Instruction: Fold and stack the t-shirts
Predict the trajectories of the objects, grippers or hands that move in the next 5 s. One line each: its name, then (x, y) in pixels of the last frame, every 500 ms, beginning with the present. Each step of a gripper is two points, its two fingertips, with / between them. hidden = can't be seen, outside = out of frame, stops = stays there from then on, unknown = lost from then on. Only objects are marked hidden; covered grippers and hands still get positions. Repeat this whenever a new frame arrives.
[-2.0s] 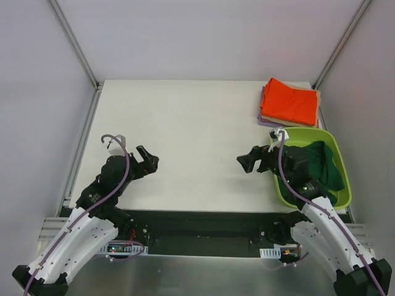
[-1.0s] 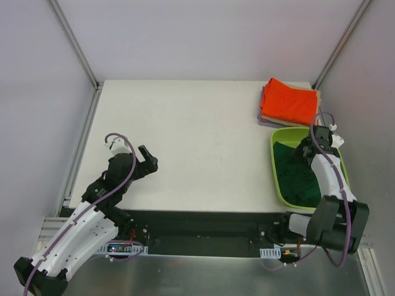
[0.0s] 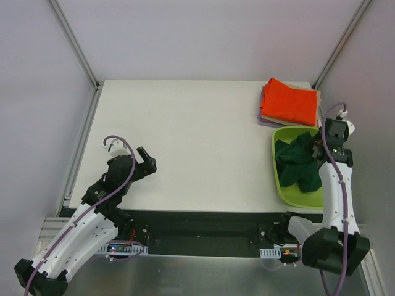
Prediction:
dark green t-shirt: (302, 162) (245, 116) (188, 124) (203, 149) (207, 157) (207, 157) (206, 157) (205, 157) (205, 157) (204, 156) (187, 149)
robot's left gripper: (134, 167)/(154, 159) (134, 167)/(153, 159) (131, 168)/(149, 160) (139, 176)/(158, 168) (153, 190)/(168, 185) (171, 177)/(172, 177) (163, 173)/(163, 173) (156, 174)/(156, 174) (153, 172)/(153, 171) (126, 133)/(127, 133) (76, 118)/(76, 118)
robot's right gripper: (309, 148)/(310, 149) (254, 94)/(256, 93) (206, 118)/(213, 116) (243, 152)/(265, 150) (241, 170)/(262, 168) (241, 172)/(262, 170) (230, 192)/(249, 184) (215, 190)/(227, 178) (227, 172)/(228, 172) (265, 132)/(265, 132) (297, 109)/(297, 109)

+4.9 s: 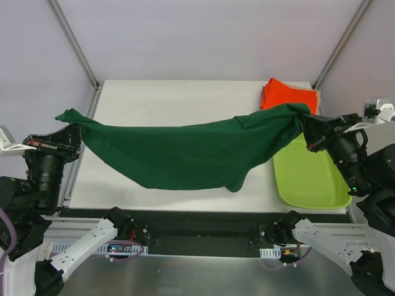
dark green t-shirt: (188, 151) (179, 138) (162, 140) (158, 142) (161, 141) (178, 140) (183, 139) stops
robot's left gripper: (77, 119)/(78, 119) (93, 77)/(94, 76) (123, 93)/(143, 87) (141, 152)/(161, 144) (138, 164)/(156, 154) (159, 129)/(175, 121) (136, 141)/(155, 131) (124, 190)/(139, 177) (137, 180)/(140, 178) (131, 175)/(131, 175) (121, 176)/(122, 175)
robot's right gripper: (298, 111)/(298, 111) (269, 103)/(269, 103) (235, 121)/(254, 124) (198, 130)/(214, 125) (191, 139)/(206, 136) (197, 176)/(214, 171) (215, 162)/(234, 159) (234, 171)/(254, 171) (236, 173)/(256, 173) (239, 173)/(259, 175) (239, 178)/(257, 178)

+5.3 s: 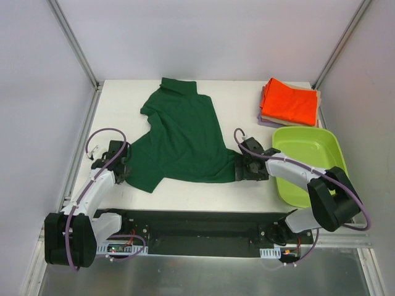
dark green t-shirt: (181, 139) (181, 139) (181, 138) (178, 134) (163, 124) (153, 150) (184, 143) (183, 158) (181, 155) (181, 152) (182, 144)
robot's left gripper: (121, 176)/(122, 176) (121, 175)/(121, 175) (122, 175)/(122, 174) (118, 147)/(118, 147) (46, 82)/(47, 82) (20, 70)/(20, 70) (115, 43)/(115, 43) (132, 89)/(151, 85) (126, 116)/(146, 108) (134, 138)/(152, 131) (137, 125)/(154, 117)
robot's right gripper: (239, 179)/(256, 179) (241, 171)/(259, 171) (247, 172)/(252, 173) (249, 150)/(249, 150) (290, 92)/(290, 92) (317, 93)/(317, 93) (269, 81)/(269, 81) (238, 100)/(257, 104) (226, 134)/(245, 133) (230, 148)/(248, 149) (232, 134)/(250, 136)

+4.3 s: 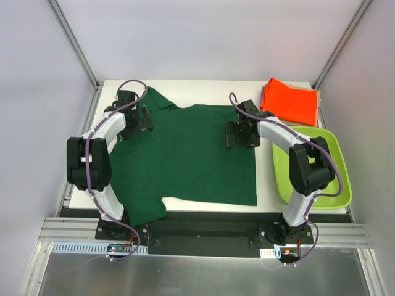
dark green t-shirt: (181, 155) (181, 147) (182, 139) (182, 135) stops
robot's left gripper: (132, 136)/(150, 129) (136, 132)/(153, 125) (138, 117)/(154, 108) (128, 128)/(146, 116) (128, 199)/(142, 182) (130, 208)/(143, 193) (132, 205)/(138, 198) (135, 199)/(135, 199) (139, 185)/(139, 185) (140, 183)/(140, 183) (140, 180)/(141, 180)
robot's right gripper: (228, 148)/(247, 148) (232, 139)/(249, 141) (232, 124)/(249, 127) (233, 131)/(252, 131) (241, 154)/(260, 155) (242, 153)/(261, 154) (241, 154)/(261, 155) (242, 154)/(262, 156) (239, 169)/(257, 173) (244, 169)/(255, 174) (249, 170)/(251, 171)

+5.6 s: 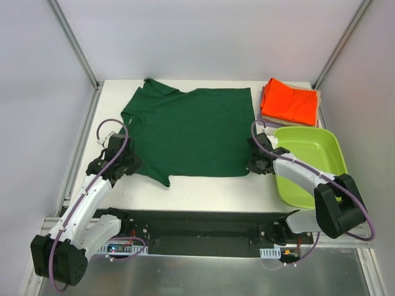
dark green t-shirt: (186, 131) (185, 127) (185, 122) (186, 120) (187, 119) (187, 119) (185, 132) (183, 156) (182, 161) (183, 163) (184, 164)
robot's left gripper: (141, 163)/(141, 163) (141, 134)/(141, 134) (140, 117)/(140, 117) (140, 109)/(140, 109) (129, 108)/(145, 96) (140, 129)/(155, 117) (137, 153)/(152, 141) (131, 177)/(146, 163) (129, 182)/(144, 167) (125, 184)/(140, 169) (121, 182)/(135, 165)
robot's right gripper: (251, 169)/(251, 169) (249, 152)/(249, 152) (249, 139)/(249, 139) (251, 134)/(251, 134) (244, 120)/(262, 126) (222, 137)/(240, 138) (226, 152)/(243, 152) (227, 181)/(246, 183) (227, 188)/(247, 191) (232, 191)/(251, 196) (234, 190)/(255, 194)

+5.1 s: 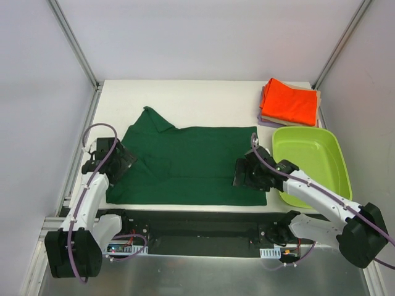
dark green t-shirt: (184, 165) (184, 165) (184, 165) (184, 165) (184, 165) (184, 165) (184, 165) (184, 165) (185, 165) (186, 168) (188, 174)
robot's left gripper: (119, 177)/(134, 160) (124, 127)/(139, 112) (140, 110)/(152, 98) (145, 107)/(153, 98) (150, 105)/(152, 103) (150, 105)/(150, 105) (148, 107)/(149, 106) (146, 106)/(146, 105) (144, 111)/(145, 110) (139, 122)/(139, 121) (129, 139)/(130, 139)
robot's right gripper: (233, 184)/(253, 188) (236, 162)/(257, 165) (236, 158)/(256, 161) (237, 158)/(256, 162) (238, 158)/(258, 162) (237, 131)/(257, 135) (245, 124)/(259, 127) (250, 129)/(257, 130) (254, 129)/(254, 129) (257, 130)/(257, 130) (258, 137)/(258, 137)

